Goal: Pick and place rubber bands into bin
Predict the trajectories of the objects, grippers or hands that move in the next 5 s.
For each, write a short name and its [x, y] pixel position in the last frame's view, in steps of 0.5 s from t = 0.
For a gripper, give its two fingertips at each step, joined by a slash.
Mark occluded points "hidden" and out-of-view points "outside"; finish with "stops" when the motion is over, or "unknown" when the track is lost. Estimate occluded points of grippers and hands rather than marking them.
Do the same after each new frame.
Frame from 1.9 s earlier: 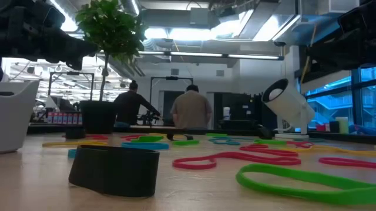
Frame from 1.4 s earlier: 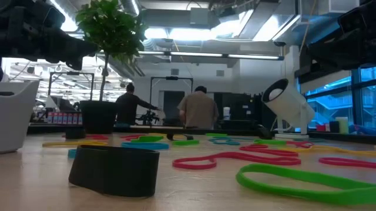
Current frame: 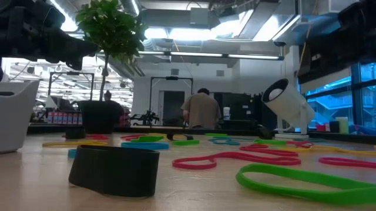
thin teal rubber band: [244, 138] [244, 138] [244, 138] [245, 137] [246, 135] [254, 84] hidden hidden hidden hidden hidden
robot's right gripper: [307, 42]/[306, 42] [259, 40]/[259, 40] [247, 101]/[250, 102] [242, 139]/[247, 137] [247, 139]/[247, 139] [245, 71]/[245, 71] outside outside outside outside [101, 21]/[102, 22]

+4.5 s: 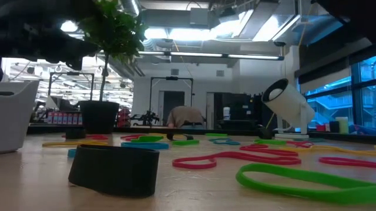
robot's left gripper: [97, 49]/[97, 48] [97, 49]/[97, 48] [97, 48]/[97, 48] [97, 48]/[97, 48] [98, 49]/[98, 49] [98, 48]/[98, 48] [98, 48]/[98, 48] [108, 71]/[109, 71] [80, 115]/[86, 115] [67, 139]/[73, 140] [89, 99]/[90, 99]
robot's right gripper: outside [101, 21]/[102, 22] [157, 66]/[157, 66] [237, 68]/[237, 68] [247, 66]/[247, 67] [243, 65]/[243, 66] [259, 76]/[259, 76] [288, 66]/[288, 66] [300, 62]/[300, 62] stops

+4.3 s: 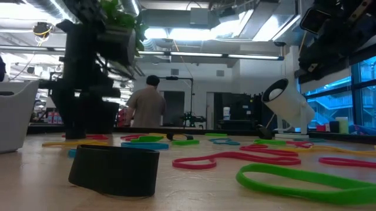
robot's left gripper: [71, 130]/[79, 132] [81, 128]/[82, 128] [84, 45]/[84, 45] outside outside outside outside [86, 68]/[86, 68] [99, 93]/[99, 93] [94, 90]/[94, 90] [87, 86]/[87, 86]
robot's right gripper: [301, 63]/[301, 63] [301, 62]/[301, 63] [303, 66]/[303, 66] [303, 65]/[302, 65] [302, 64]/[302, 65] [302, 64]/[302, 65] [289, 62]/[288, 62] [267, 68]/[267, 68] [324, 111]/[324, 111] [330, 140]/[329, 139] [338, 160]/[338, 159]

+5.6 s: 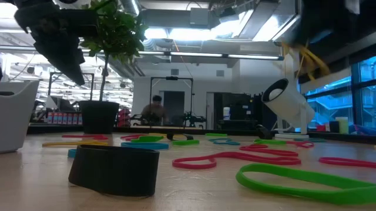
robot's left gripper: [83, 85]/[83, 85] [81, 70]/[81, 70] [77, 62]/[77, 62] [74, 65]/[74, 65] [72, 64]/[72, 64] [75, 74]/[71, 70] [100, 103]/[99, 102] [92, 132]/[95, 134] [89, 141]/[89, 141] [97, 112]/[97, 112] [113, 36]/[113, 36]
robot's right gripper: [289, 53]/[289, 53] outside outside outside [26, 17]/[35, 25] [156, 69]/[156, 69] [284, 79]/[284, 79] [321, 78]/[321, 78] [311, 77]/[311, 78] [308, 92]/[308, 93] [303, 93]/[303, 94]

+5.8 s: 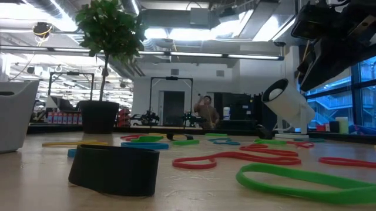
robot's left gripper: outside outside outside outside outside [45, 20]/[45, 20] [120, 31]/[120, 31] [128, 31]/[128, 31] [133, 34]/[133, 34] [109, 92]/[109, 92] [86, 95]/[86, 95]
robot's right gripper: [303, 93]/[303, 94] [296, 89]/[296, 89] [293, 85]/[293, 86] [293, 84]/[292, 85] [293, 84]/[293, 85] [291, 83]/[291, 83] [291, 81]/[290, 82] [291, 81]/[290, 82] [290, 80]/[290, 81] [281, 67]/[281, 68] [239, 66]/[239, 66]

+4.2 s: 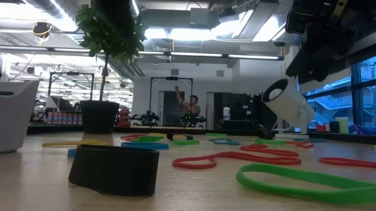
wide black rubber band: [264, 132] [264, 132] [264, 132] [264, 132] [264, 132] [264, 132] [263, 132] [219, 86] [133, 42] hidden hidden
robot's left gripper: [132, 45]/[132, 45] [96, 102]/[96, 102] [82, 92]/[82, 92] [83, 88]/[83, 88] [96, 91]/[96, 91] [99, 91]/[99, 91] [99, 91]/[99, 91] [80, 87]/[80, 87] [71, 73]/[71, 73] stops
robot's right gripper: [288, 77]/[288, 78] [266, 57]/[266, 58] [232, 84]/[232, 84] [230, 116]/[235, 116] [250, 123]/[261, 121] [262, 133]/[272, 130] [264, 143]/[266, 142] [219, 94]/[220, 94] [137, 54]/[137, 54] outside/[1, 60] outside/[8, 75]

